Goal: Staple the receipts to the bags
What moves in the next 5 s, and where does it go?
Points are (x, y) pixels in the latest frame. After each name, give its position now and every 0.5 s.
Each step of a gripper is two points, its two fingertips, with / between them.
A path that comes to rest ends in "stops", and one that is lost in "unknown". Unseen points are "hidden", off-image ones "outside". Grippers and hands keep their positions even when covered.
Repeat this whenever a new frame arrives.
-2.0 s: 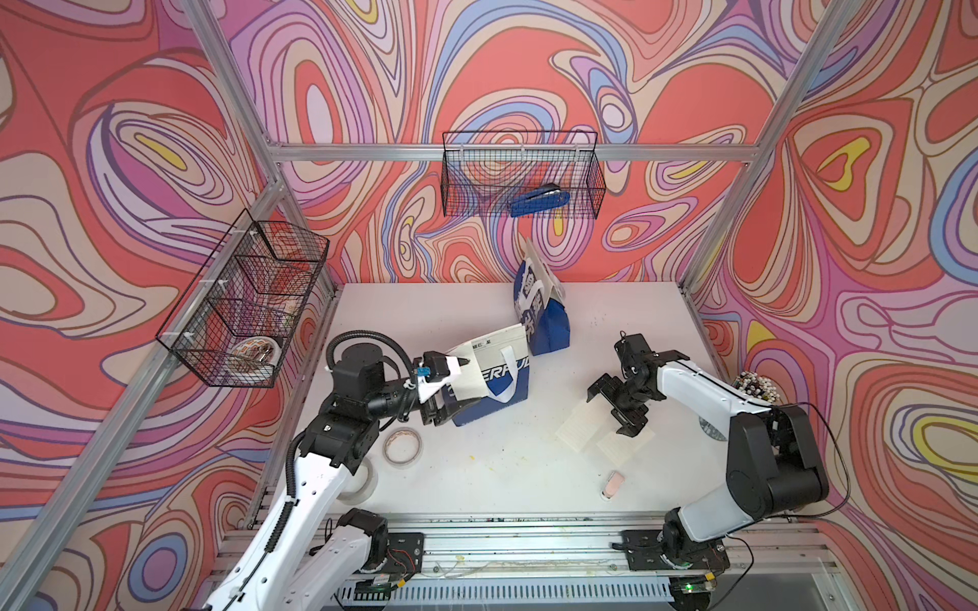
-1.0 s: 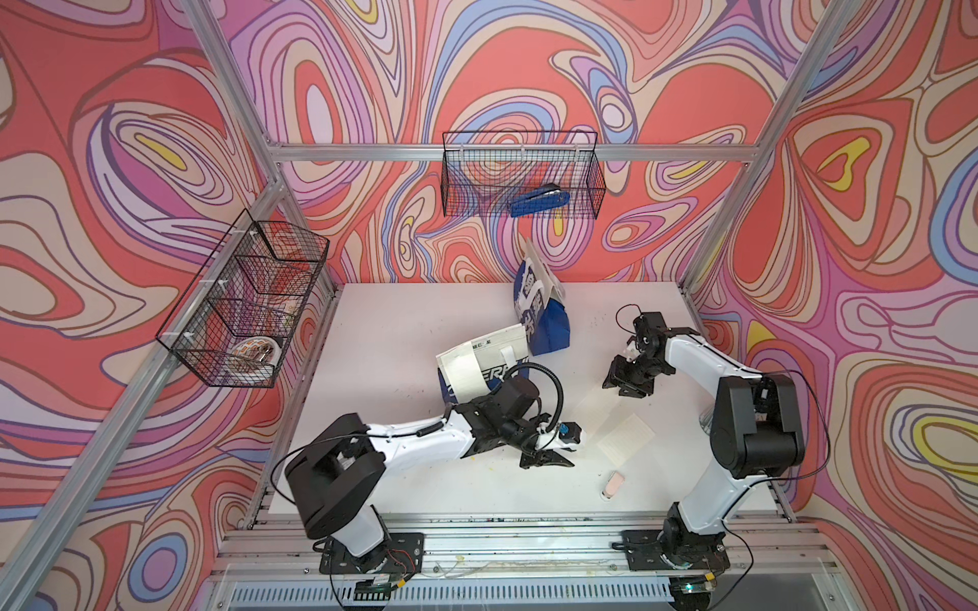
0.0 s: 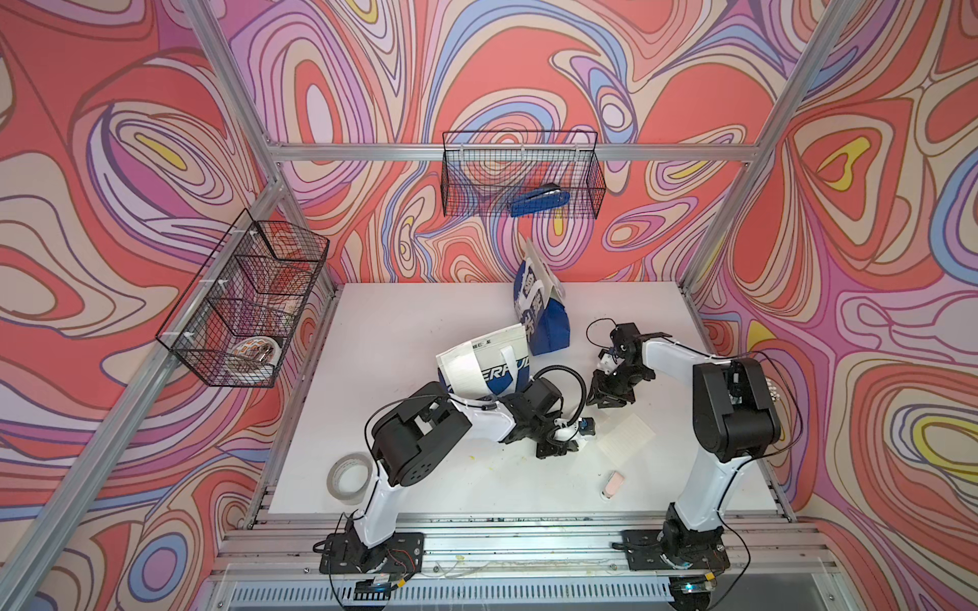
white paper receipt: (623, 438) (623, 438) (628, 437) (644, 442) (654, 445) (653, 448) (653, 449) (649, 431) (612, 386) (551, 377) (531, 404)
robot's left gripper: (576, 447)/(576, 450) (576, 443)/(576, 446) (574, 439)/(574, 442) (570, 438)/(571, 444) (570, 418)/(571, 432) (564, 416)/(567, 430) (562, 414)/(565, 429) (564, 407)/(568, 424) (544, 353)/(554, 383) (500, 360)/(501, 390) (501, 362)/(496, 385)
robot's right gripper: (587, 405)/(598, 408) (573, 413)/(590, 420) (569, 417)/(590, 427) (575, 414)/(599, 422) (649, 404)/(681, 435) (648, 428)/(670, 463) (654, 434)/(663, 450) (672, 434)/(676, 441) (607, 360)/(613, 365) (532, 373)/(535, 373) (513, 405)/(516, 405)

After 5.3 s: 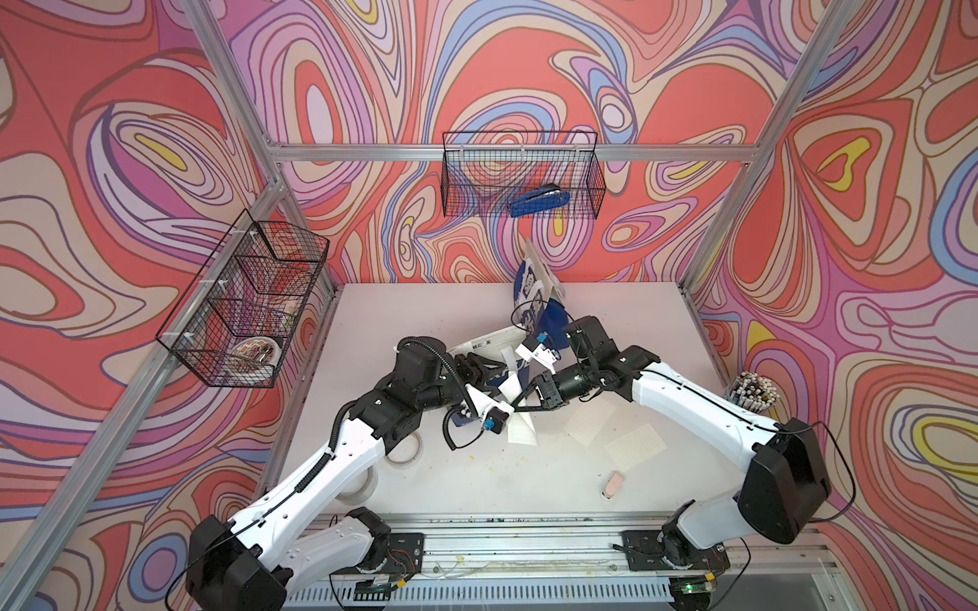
white paper receipt: (520, 420) (519, 422) (516, 420) (518, 415) (531, 426) hidden hidden (532, 415) (526, 405) (509, 376) (517, 392)
robot's left gripper: (504, 365)/(497, 387) (509, 370)/(504, 382) (512, 373)/(507, 386) (507, 379)/(507, 379) (504, 385)/(504, 385) (503, 398)/(503, 399) (501, 399)/(500, 399) (501, 399)/(500, 400) (495, 355)/(493, 398) (477, 327)/(488, 361) (479, 352)/(483, 404)
robot's right gripper: (512, 408)/(514, 409) (512, 410)/(514, 410) (509, 406)/(511, 407) (512, 407)/(521, 407) (534, 400)/(550, 377) (526, 418)/(542, 391) (534, 435)/(547, 410) (545, 428)/(552, 414) (544, 415)/(545, 414) (531, 391)/(532, 390) (532, 392)/(532, 391)

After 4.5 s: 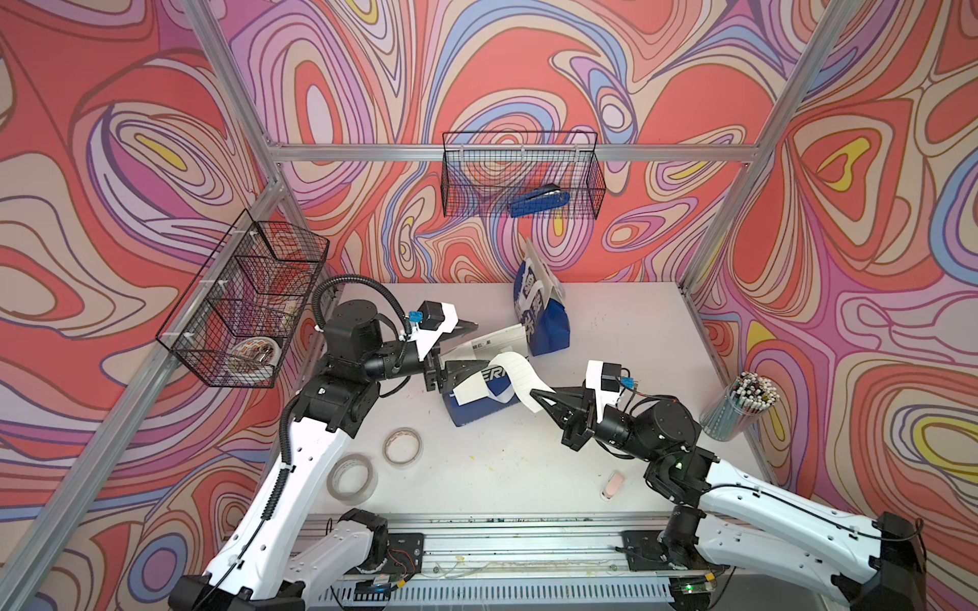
white paper receipt: (509, 376) (517, 392) (508, 388) (497, 393) (497, 404) (498, 413) (498, 404) (513, 383) (525, 363) (518, 362) (516, 362)
robot's left gripper: (477, 327)/(488, 361) (479, 352)/(483, 404) (473, 368)/(477, 423) (472, 372)/(478, 410) (472, 385)/(472, 385) (479, 407)/(479, 408) (488, 404)/(487, 406) (488, 300)/(506, 344) (496, 316)/(515, 343) (493, 325)/(506, 341) (494, 331)/(501, 341)
robot's right gripper: (531, 391)/(532, 390) (532, 392)/(532, 391) (526, 394)/(527, 393) (518, 400)/(518, 399) (521, 412)/(528, 391) (520, 420)/(525, 394) (501, 414)/(501, 413) (530, 379)/(530, 378) (518, 365)/(518, 364) (511, 365)/(511, 365) (507, 363)/(507, 363)

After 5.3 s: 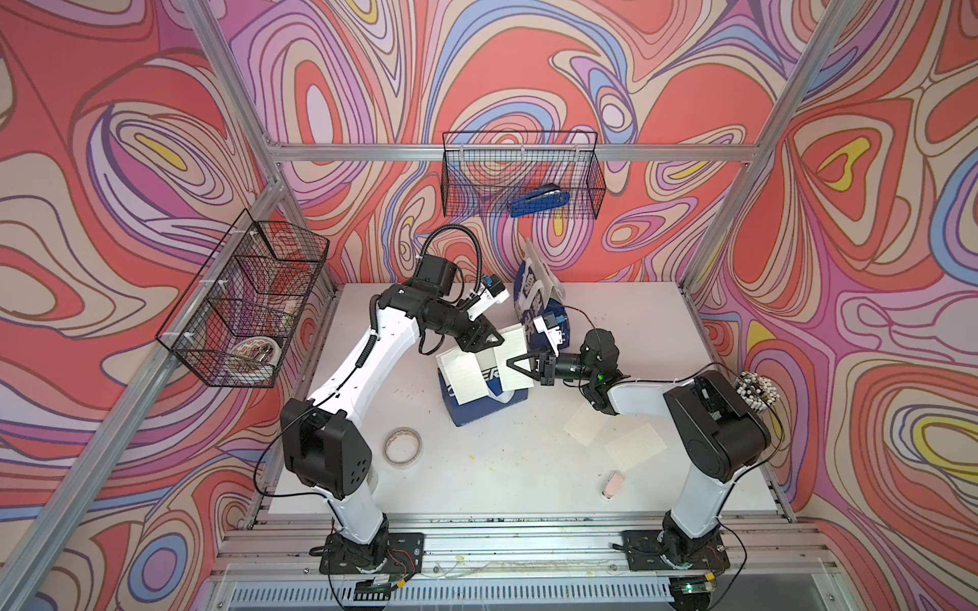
robot's right gripper: (507, 362)/(507, 362) (507, 362)/(508, 362) (508, 359)/(508, 359) (507, 362)/(507, 362) (509, 357)/(509, 357) (509, 360)/(509, 360) (509, 361)/(509, 361) (509, 358)/(509, 358) (508, 359)/(508, 359) (516, 356)/(529, 347) (591, 400)/(624, 427)

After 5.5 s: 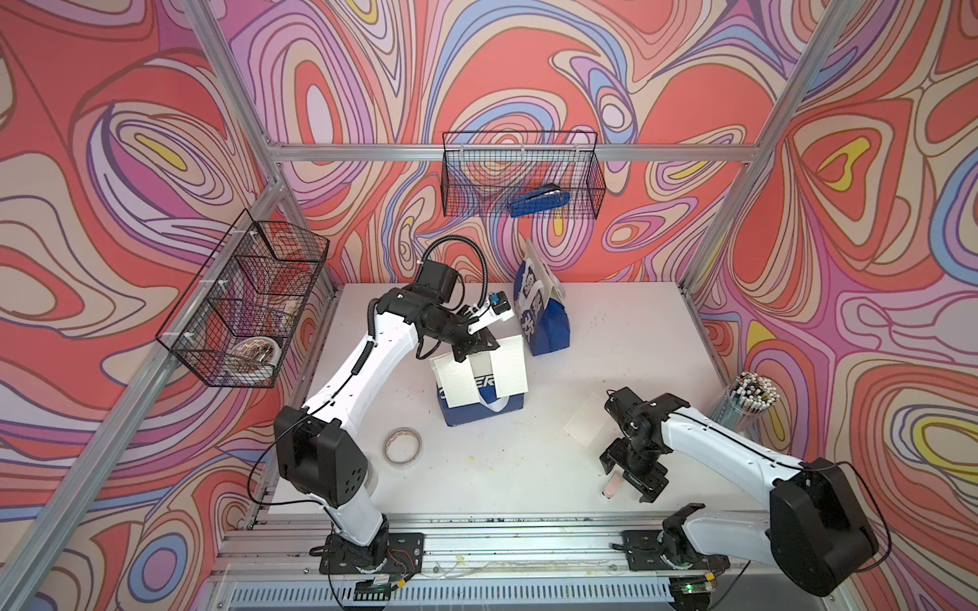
small pink stapler: (613, 484) (611, 484) (575, 403) (527, 316) (517, 316) (512, 323) (506, 327) (504, 327) (503, 330) stops
robot's right gripper: (610, 474)/(641, 500) (608, 476)/(621, 488) (577, 391)/(585, 397) (528, 308)/(535, 308) (503, 318)/(510, 316) (507, 326)/(515, 323) (500, 324)/(509, 322) (499, 327)/(508, 325) (494, 330)/(504, 327) (495, 337)/(507, 331) (497, 354)/(507, 349)

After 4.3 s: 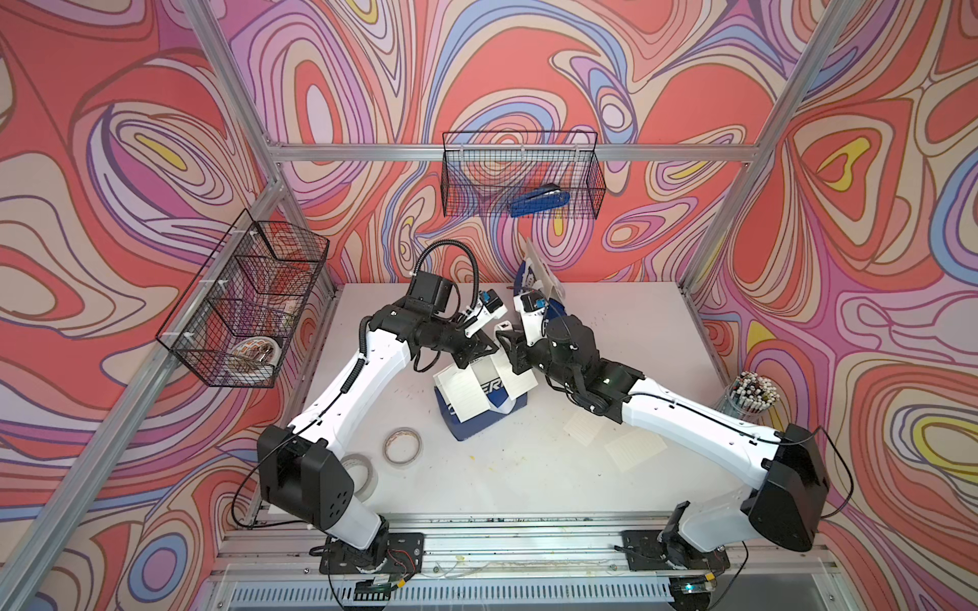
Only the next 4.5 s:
white paper receipt: (513, 368) (512, 370) (512, 370) (510, 370) (513, 381) (515, 388) stops
small pink stapler: (504, 331) (506, 336) (506, 336) (507, 339) (508, 350) (509, 356) stops
robot's right gripper: (497, 335)/(506, 330) (495, 352)/(507, 344) (499, 354)/(509, 348) (506, 361)/(526, 346) (519, 381)/(533, 343) (513, 376)/(522, 340) (506, 380)/(507, 357) (505, 376)/(505, 358) (507, 374)/(507, 363) (523, 363)/(536, 339)

